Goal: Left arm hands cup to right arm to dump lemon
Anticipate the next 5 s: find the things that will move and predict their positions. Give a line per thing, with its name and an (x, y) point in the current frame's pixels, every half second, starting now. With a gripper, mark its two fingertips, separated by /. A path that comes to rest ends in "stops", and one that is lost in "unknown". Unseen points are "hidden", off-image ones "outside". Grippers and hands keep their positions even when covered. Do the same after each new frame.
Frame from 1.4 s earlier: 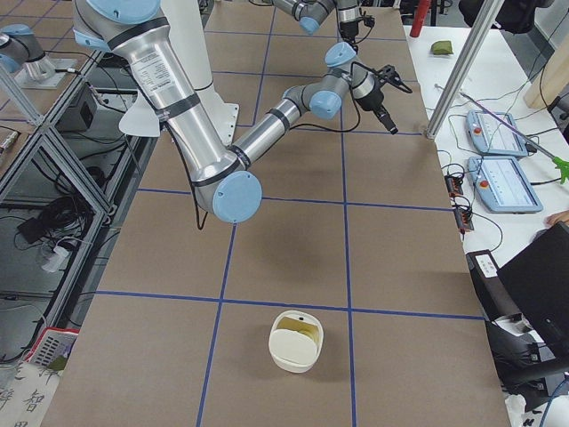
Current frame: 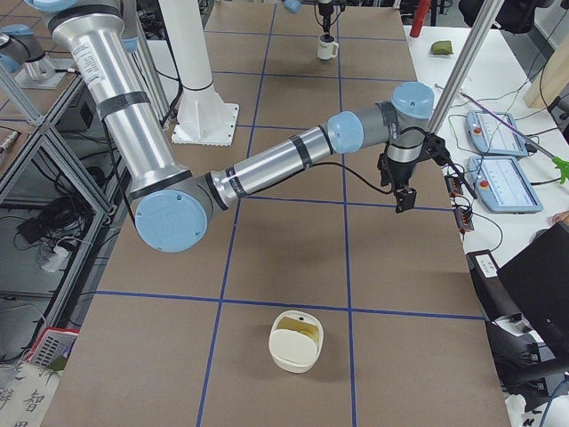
robot's left gripper: (327, 38)/(327, 38) (325, 35)/(324, 39) (332, 9)/(329, 18) outside outside outside stops
robot's right gripper: (383, 191)/(397, 216) (375, 210)/(387, 236) (368, 224)/(379, 250) (358, 238)/(368, 266) (353, 250)/(361, 278) (344, 262)/(351, 290) stops

